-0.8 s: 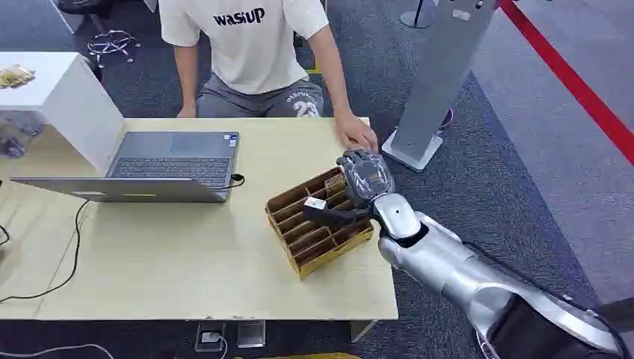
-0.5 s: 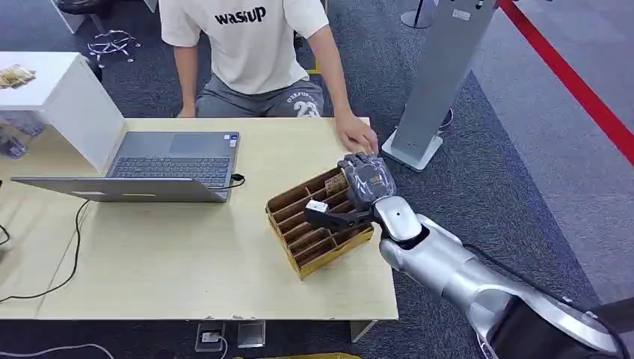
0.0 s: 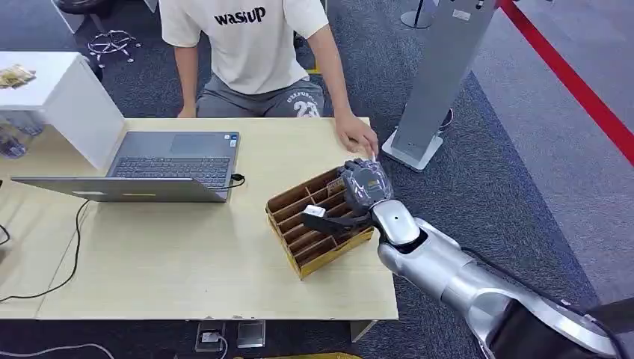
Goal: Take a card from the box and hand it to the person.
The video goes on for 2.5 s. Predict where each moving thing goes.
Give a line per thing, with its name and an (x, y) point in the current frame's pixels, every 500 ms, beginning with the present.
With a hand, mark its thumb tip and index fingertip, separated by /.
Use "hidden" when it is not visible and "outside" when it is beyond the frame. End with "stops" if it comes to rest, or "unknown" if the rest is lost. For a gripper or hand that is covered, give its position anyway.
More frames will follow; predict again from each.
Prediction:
small printed card: (339, 183) (342, 177) (346, 170) (347, 160) (346, 143) (345, 130)
five-fingered robot hand: (348, 186)/(342, 173) (347, 182)/(342, 171) (346, 178)/(343, 169) (348, 168)/(345, 159) (354, 150)/(352, 139) (359, 135)/(357, 123)
human hand on the right: (353, 150)/(371, 156) (352, 150)/(371, 155) (352, 150)/(371, 155) (351, 145)/(367, 152) (349, 135)/(357, 145) (347, 126)/(349, 139)

